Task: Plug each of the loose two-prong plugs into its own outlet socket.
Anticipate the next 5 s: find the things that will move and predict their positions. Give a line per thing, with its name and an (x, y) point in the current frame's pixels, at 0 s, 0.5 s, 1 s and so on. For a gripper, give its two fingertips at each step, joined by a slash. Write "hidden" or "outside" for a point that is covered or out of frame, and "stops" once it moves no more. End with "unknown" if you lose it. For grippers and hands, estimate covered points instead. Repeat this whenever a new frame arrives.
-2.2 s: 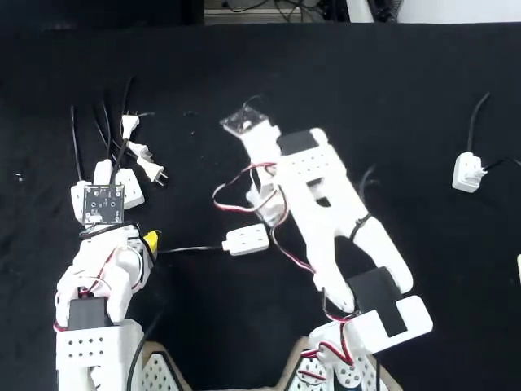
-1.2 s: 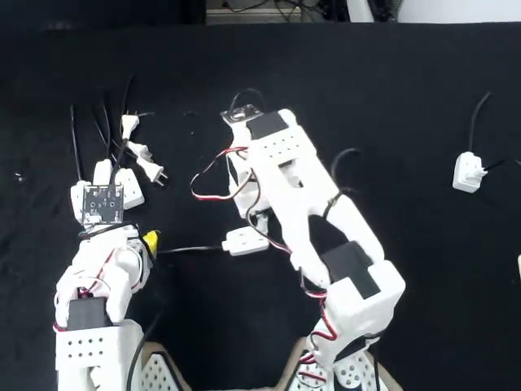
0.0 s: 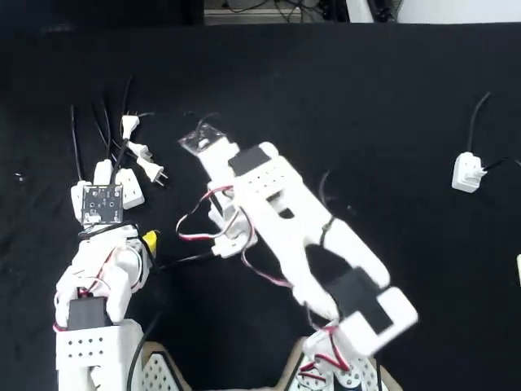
white outlet socket with black cord: (234, 242) (233, 242) (227, 235) (356, 159) (433, 150) (440, 155) hidden (440, 164) stops
white two-prong plug with black cord: (238, 235) (237, 239) hidden hidden hidden hidden hidden (447, 165) stops
left gripper: (155, 232)/(147, 231) (142, 231)/(134, 229) (125, 229)/(117, 229) (125, 229)/(117, 229) (125, 229)/(117, 229) (125, 229)/(117, 229) (125, 229)/(117, 229) (118, 217)/(106, 218) (107, 207)/(88, 209) (98, 204)/(72, 205) (98, 190)/(69, 194)
right gripper: (230, 239)/(243, 231) (233, 246)/(238, 232) (227, 241)/(232, 227) (356, 166)/(370, 160) (432, 153)/(447, 155) (438, 155)/(454, 158) (429, 139)/(452, 145) (385, 133)/(410, 137) (318, 168)/(343, 164) (253, 226)/(274, 212) (253, 229)/(274, 214)

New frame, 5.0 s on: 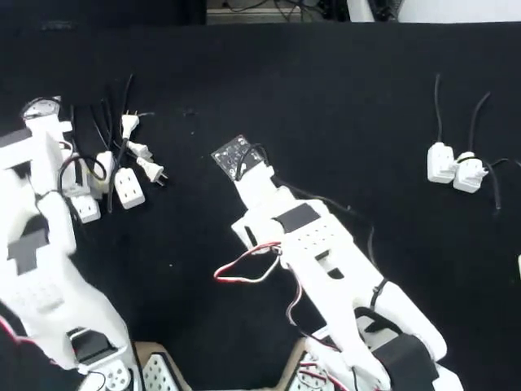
white outlet socket with black cord: (84, 203) (76, 207) (120, 201) (191, 220) (207, 256) (209, 255) (251, 258) (267, 258) (265, 258) (249, 273) (221, 312)
left gripper: (98, 190)/(69, 194) (88, 186)/(64, 191) (137, 178)/(110, 181) (212, 198)/(185, 195) (222, 237)/(195, 230) (200, 249)/(178, 241) (242, 268)/(225, 260) (254, 215)/(243, 214) (231, 204)/(222, 205) (167, 234)/(184, 231) (148, 266)/(168, 265)
right gripper: (253, 229)/(274, 214) (253, 229)/(274, 214) (291, 210)/(315, 201) (322, 195)/(346, 192) (322, 195)/(346, 192) (322, 195)/(346, 192) (337, 194)/(361, 192) (343, 193)/(367, 192) stops

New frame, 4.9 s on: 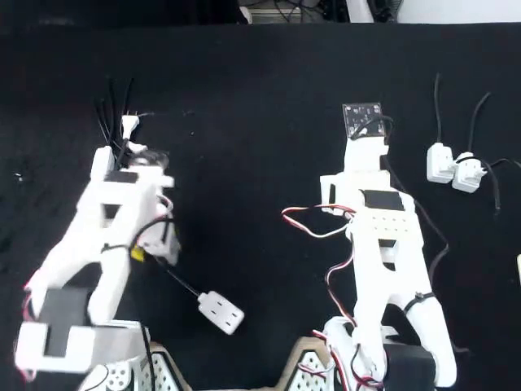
white outlet socket with black cord: (221, 312) (221, 312) (245, 290) (260, 250) (268, 233) (268, 233) (268, 233) (268, 233) (268, 233) (268, 233) hidden
white two-prong plug with black cord: hidden (151, 170) (151, 170) (151, 170) (151, 170) (151, 170) (151, 170) (154, 174) (156, 177) (204, 210) hidden
white two-prong plug with black cord: (129, 125) (129, 125) (129, 125) (129, 125) (129, 125) hidden hidden hidden hidden hidden (162, 129)
left gripper: (140, 257)/(167, 257) (179, 304)/(171, 294) (229, 301)/(222, 289) (242, 261)/(233, 253) (247, 240)/(239, 235) (162, 155)/(142, 157) (139, 170)/(160, 160) (144, 171)/(162, 165) (149, 172)/(164, 170) (217, 204)/(204, 200) (272, 278)/(256, 264)
right gripper: (343, 192)/(367, 191) (343, 192)/(367, 191) (366, 188)/(391, 190) (371, 187)/(396, 190) (371, 187)/(396, 190) (368, 187)/(392, 190) (357, 187)/(381, 187) (358, 187)/(382, 187) (359, 186)/(384, 187) (390, 202)/(414, 207) (429, 235)/(452, 246)

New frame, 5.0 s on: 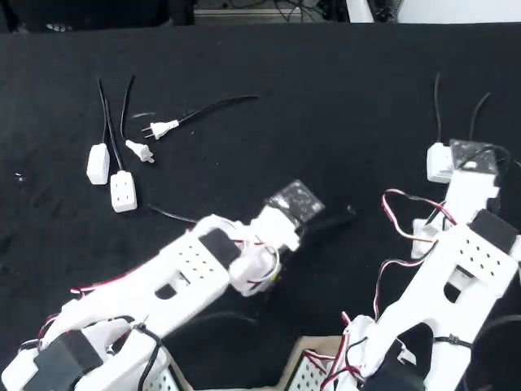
white two-prong plug with black cord: hidden (257, 274) (257, 274) hidden hidden hidden hidden (227, 235) (217, 223) (211, 216) (205, 220)
left gripper: (272, 278)/(256, 264) (192, 235)/(176, 227) (119, 248)/(104, 246) (110, 264)/(96, 263) (112, 267)/(98, 266) (112, 267)/(99, 266) (113, 264)/(98, 263) (114, 248)/(97, 245) (152, 208)/(132, 203) (191, 194)/(161, 191) (196, 199)/(162, 198)
right gripper: (429, 235)/(452, 246) (337, 242)/(353, 228) (275, 277)/(282, 253) (261, 282)/(263, 261) (262, 280)/(260, 263) (263, 278)/(258, 265) (254, 272)/(252, 259) (235, 252)/(241, 239) (218, 233)/(227, 221) (212, 226)/(221, 215) (206, 231)/(216, 220)

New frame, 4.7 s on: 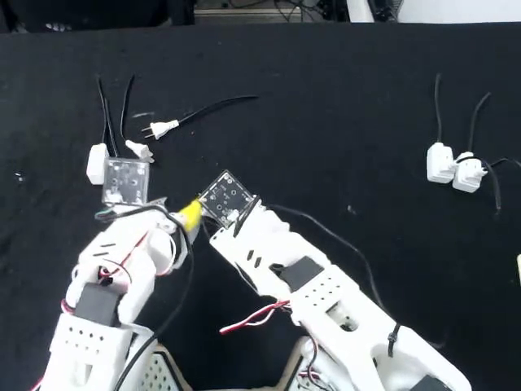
white two-prong plug with black cord: (212, 216) (200, 222) (203, 219) (204, 215) (202, 214) (190, 222) (171, 240) (156, 252) (157, 247) (158, 242) (152, 255)
left gripper: (199, 200)/(165, 199) (193, 199)/(160, 198) (191, 197)/(158, 197) (191, 202)/(159, 201) (166, 209)/(136, 207) (115, 224)/(92, 221) (91, 257)/(73, 252) (74, 281)/(59, 275) (74, 281)/(59, 275) (74, 281)/(59, 275) (57, 278)/(43, 275)
right gripper: (212, 226)/(221, 215) (203, 235)/(212, 223) (204, 232)/(215, 222) (207, 229)/(218, 219) (207, 230)/(219, 219) (198, 237)/(208, 227) (176, 253)/(186, 242) (160, 262)/(169, 252) (161, 258)/(170, 247) (161, 253)/(171, 243) (157, 260)/(172, 242)

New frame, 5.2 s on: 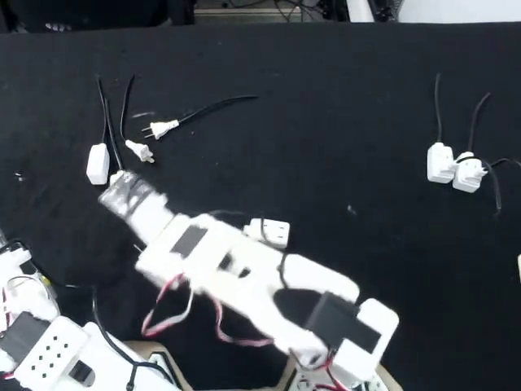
white two-prong plug with black cord: (151, 259) hidden hidden (155, 251) hidden hidden hidden (155, 247) (157, 247) (159, 248) (161, 248)
left gripper: (48, 279)/(34, 277) (48, 279)/(34, 277) (47, 278)/(33, 276) (46, 277)/(32, 275) (46, 277)/(32, 275) (46, 277)/(32, 275) (46, 277)/(32, 275) (46, 277)/(32, 275) (60, 252)/(43, 251) (75, 228)/(55, 227) (90, 203)/(66, 203)
right gripper: (150, 266)/(164, 246) (146, 275)/(159, 253) (150, 268)/(162, 250) (155, 261)/(166, 247) (158, 260)/(168, 247) (159, 259)/(169, 247) (158, 258)/(167, 247) (156, 257)/(166, 246) (159, 258)/(168, 246) (162, 258)/(171, 247) (164, 259)/(173, 247)

